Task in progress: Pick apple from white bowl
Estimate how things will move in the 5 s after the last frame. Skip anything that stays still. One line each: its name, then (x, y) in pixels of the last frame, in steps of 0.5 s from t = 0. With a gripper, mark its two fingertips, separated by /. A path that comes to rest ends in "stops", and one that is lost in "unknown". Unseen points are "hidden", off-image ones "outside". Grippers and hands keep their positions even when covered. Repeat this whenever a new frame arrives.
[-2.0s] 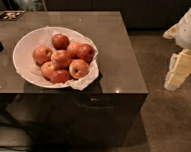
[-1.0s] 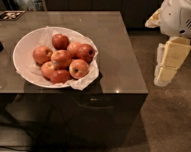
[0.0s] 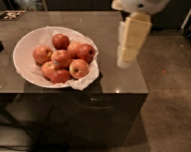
robot gripper: (123, 65)/(113, 7) (103, 59)/(92, 3) (94, 55)/(84, 0) (74, 52)/(66, 1) (65, 54)/(58, 5) (61, 58)/(56, 12) (57, 63)/(54, 19) (60, 68)/(57, 30) (61, 71)/(59, 37) (63, 75)/(62, 41) (66, 78)/(64, 42)

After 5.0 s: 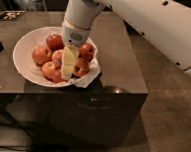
red apple with sticker: (62, 59) (62, 59) (62, 59) (62, 59) (62, 59) (61, 59) (61, 59) (63, 57) (63, 54) (63, 50) (60, 35)
robot gripper: (66, 78)/(64, 42) (65, 78)/(63, 42) (63, 78)/(61, 44) (62, 76)/(61, 48) (61, 74)/(61, 52) (61, 74)/(61, 53) (61, 74)/(61, 53) (63, 67)/(63, 50) (63, 64)/(64, 47) (63, 60)/(64, 43) (59, 44)/(61, 27)

